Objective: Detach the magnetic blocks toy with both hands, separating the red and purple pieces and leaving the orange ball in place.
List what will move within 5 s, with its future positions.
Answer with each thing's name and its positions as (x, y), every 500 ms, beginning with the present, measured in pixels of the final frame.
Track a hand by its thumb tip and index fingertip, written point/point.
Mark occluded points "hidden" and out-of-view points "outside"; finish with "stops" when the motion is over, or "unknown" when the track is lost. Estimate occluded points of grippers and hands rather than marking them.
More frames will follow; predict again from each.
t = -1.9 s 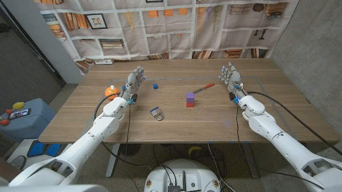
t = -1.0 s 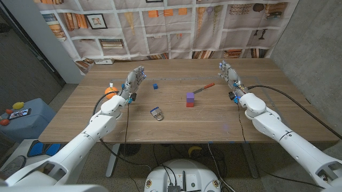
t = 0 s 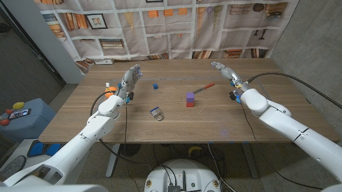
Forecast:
right robot hand: (212, 63)/(213, 62) (206, 69)/(210, 64) (201, 74)/(207, 66) (200, 83)/(204, 71) (198, 90)/(201, 76) (195, 94)/(197, 79) (191, 97)/(194, 82) (189, 99)/(191, 84) (189, 99)/(190, 86) stops

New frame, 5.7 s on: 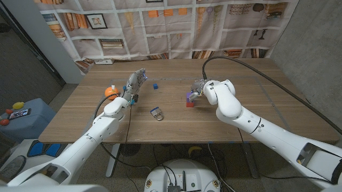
purple magnetic block: (190, 97) (190, 97) (190, 97) (190, 97) (190, 96) (191, 94) (191, 91) (192, 88) (194, 85) (195, 82) (197, 80)
red magnetic block: (190, 102) (190, 102) (190, 102) (190, 102) (190, 101) (189, 100) (189, 97) (189, 93) (189, 91) (190, 87) (191, 84)
left robot hand: (141, 70)/(145, 69) (142, 70)/(146, 69) (143, 70)/(146, 69) (144, 70)/(147, 69) (145, 70)/(148, 69) (145, 70)/(148, 69) (146, 69)/(149, 68) (147, 70)/(150, 68) (150, 71)/(153, 69) (154, 71)/(157, 69) (157, 70)/(162, 69)
right robot hand: (190, 100)/(192, 90) (190, 99)/(192, 91) (191, 99)/(191, 92) (191, 99)/(191, 92) (191, 98)/(191, 91) (191, 97)/(192, 89) (192, 94)/(193, 86) (193, 92)/(194, 83) (194, 89)/(197, 81) (196, 86)/(199, 79) (197, 83)/(201, 77)

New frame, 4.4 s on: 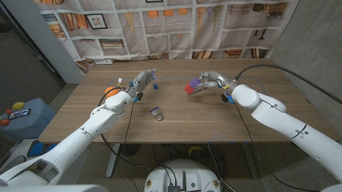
purple magnetic block: (195, 83) (197, 81) (199, 78) (200, 75) (202, 73) (204, 70) stops
red magnetic block: (190, 88) (191, 85) (191, 81) (192, 77) (194, 74) (195, 70) (196, 69) stops
left robot hand: (153, 71)/(157, 69) (157, 70)/(161, 69) (161, 70)/(165, 68) (166, 70)/(170, 68) (171, 70)/(176, 68) (176, 69)/(181, 67) (180, 69)/(185, 67) (183, 68)/(188, 66) (185, 68)/(190, 67) (188, 68)/(192, 66) (190, 69)/(193, 66)
right robot hand: (196, 86)/(199, 79) (197, 84)/(201, 77) (199, 81)/(202, 75) (200, 78)/(204, 73) (202, 76)/(206, 70) (203, 73)/(208, 68) (204, 73)/(208, 68) stops

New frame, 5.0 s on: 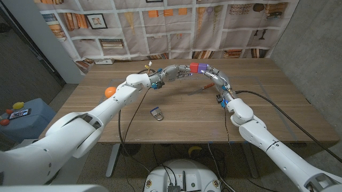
red magnetic block: (194, 67) (194, 67) (193, 67) (194, 67) (194, 67) (195, 67) (195, 68) (193, 68) (190, 67) (187, 67) (183, 67)
left robot hand: (190, 69)/(193, 66) (192, 69)/(192, 65) (193, 69)/(192, 65) (194, 70)/(193, 66) (194, 70)/(193, 66) (195, 70)/(193, 66) (195, 71)/(194, 66) (193, 71)/(192, 67) (191, 70)/(189, 66) (187, 70)/(186, 65) (183, 70)/(183, 65)

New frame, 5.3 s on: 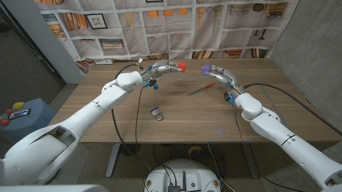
purple magnetic block: (206, 70) (207, 73) (207, 76) (209, 77) (211, 79) (210, 82) (209, 86) (209, 89) (209, 91) (209, 92) (209, 94)
red magnetic block: (181, 67) (177, 68) (174, 71) (170, 74) (168, 78) (167, 81) (167, 84) (166, 86) (166, 89) (166, 92) (166, 94)
left robot hand: (181, 70)/(181, 65) (177, 73)/(177, 66) (174, 75)/(173, 67) (170, 78)/(170, 70) (168, 82)/(167, 74) (167, 85)/(166, 76) (166, 88)/(165, 79) (165, 91)/(165, 82) (166, 93)/(164, 84) (166, 96)/(164, 87) (166, 99)/(164, 89)
right robot hand: (205, 73)/(210, 67) (206, 76)/(211, 69) (208, 79)/(212, 72) (211, 80)/(214, 73) (213, 81)/(215, 75) (211, 85)/(214, 78) (210, 89)/(213, 81) (209, 92)/(212, 84) (209, 94)/(212, 86) (209, 96)/(212, 87) (209, 98)/(212, 88)

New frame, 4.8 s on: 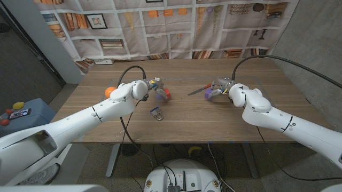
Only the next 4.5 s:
right robot hand: (209, 97)/(212, 88) (208, 98)/(212, 89) (208, 99)/(212, 90) (208, 100)/(211, 90) (208, 101)/(211, 91) (208, 101)/(210, 90) (208, 101)/(210, 90) (208, 102)/(209, 90) (207, 102)/(207, 90) (206, 101)/(204, 89)

